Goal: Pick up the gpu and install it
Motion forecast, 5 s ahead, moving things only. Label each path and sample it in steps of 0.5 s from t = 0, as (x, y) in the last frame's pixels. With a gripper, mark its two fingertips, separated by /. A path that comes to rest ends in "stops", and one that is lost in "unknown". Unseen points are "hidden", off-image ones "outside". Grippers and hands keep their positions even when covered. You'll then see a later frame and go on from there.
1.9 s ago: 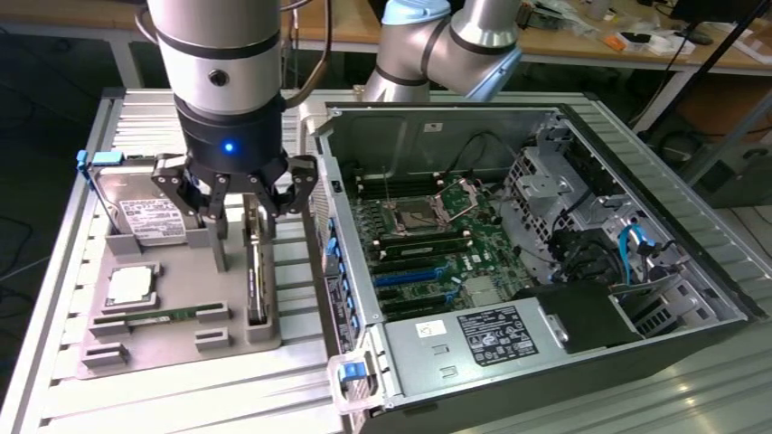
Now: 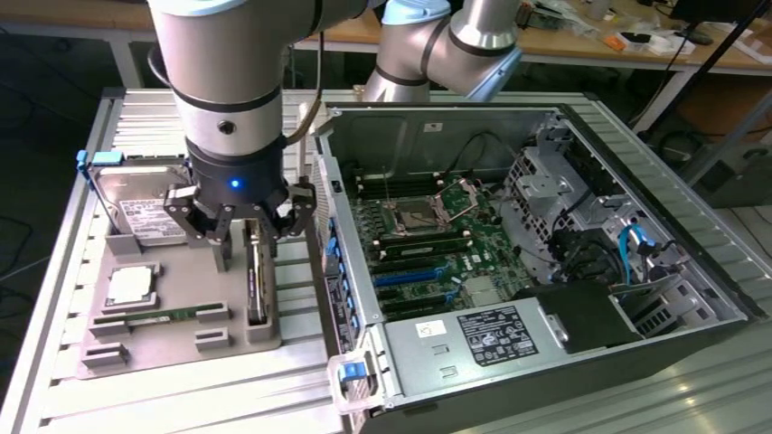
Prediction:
gripper: (271, 250)/(231, 252) (273, 254)/(233, 256) (275, 259)/(235, 261) (277, 263)/(238, 265) (274, 264)/(235, 266) (273, 265)/(236, 267) (270, 268)/(240, 270) (267, 269)/(243, 270) stops

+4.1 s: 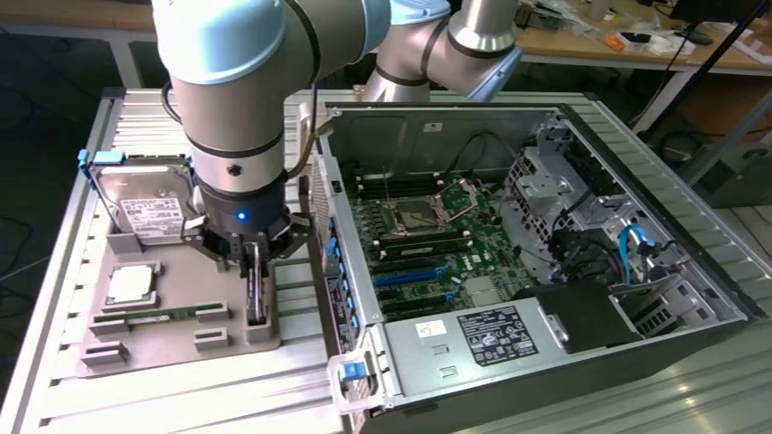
graphics card: (255, 263) (255, 262) (255, 261) (255, 260) (255, 260) (254, 256) (253, 251) (252, 245) (250, 240) stops
gripper: (263, 269)/(248, 270) (263, 269)/(248, 270) (262, 267)/(247, 268) (262, 266)/(247, 267) (262, 266)/(247, 267) (262, 265)/(247, 266) (262, 264)/(247, 264) (261, 255)/(245, 255) (259, 242)/(243, 242) stops

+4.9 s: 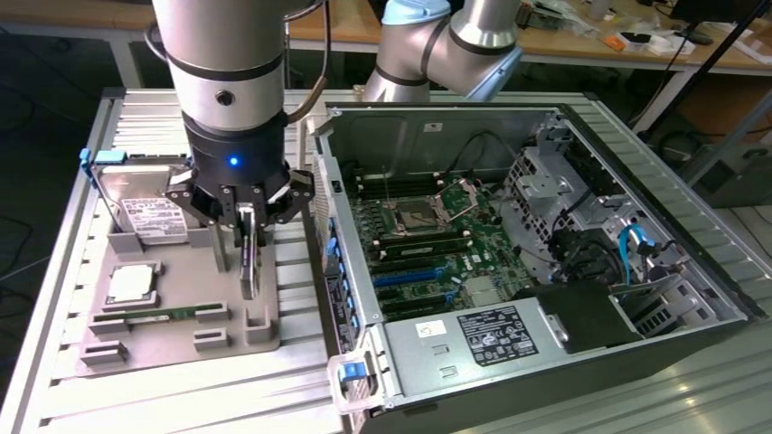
graphics card: (250, 237) (249, 235) (248, 232) (247, 227) (246, 223) (246, 221) (246, 219) stops
gripper: (259, 238)/(243, 239) (259, 238)/(243, 238) (259, 233)/(242, 233) (258, 226)/(241, 227) (258, 222)/(240, 222) (257, 219)/(240, 220) (257, 218)/(240, 218) stops

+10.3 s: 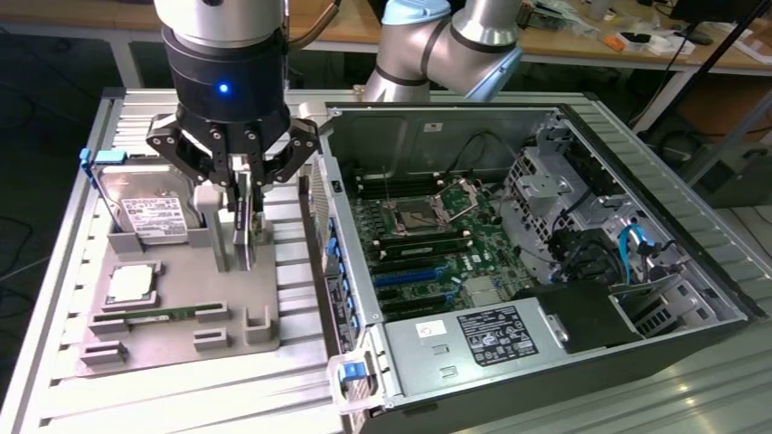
graphics card: (244, 203) (244, 203) (244, 202) (244, 200) (243, 194) (242, 189) (242, 183) (246, 179) (264, 178) (282, 178) (297, 177)
gripper: (256, 203)/(237, 203) (256, 203)/(237, 203) (256, 203)/(237, 203) (256, 201)/(237, 201) (255, 198)/(237, 198) (254, 186)/(235, 187) (253, 174)/(233, 174) (260, 172)/(240, 172) (277, 172)/(257, 172) (292, 171)/(273, 171) (306, 170)/(287, 170)

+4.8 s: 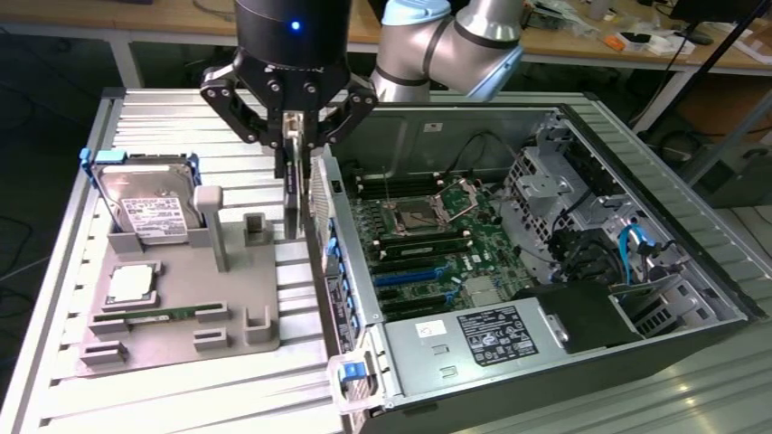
graphics card: (293, 177) (302, 177) (312, 176) (320, 176) (327, 175) (335, 174) (342, 173) (350, 172) (358, 172) (365, 171) (372, 171)
gripper: (302, 170)/(283, 170) (312, 170)/(293, 170) (319, 169)/(301, 169) (327, 169)/(308, 169) (334, 169)/(315, 168) (341, 168)/(323, 168) (349, 168)/(331, 168) (355, 167)/(338, 167) (363, 167)/(345, 167) (370, 167)/(353, 166) (377, 166)/(359, 166)

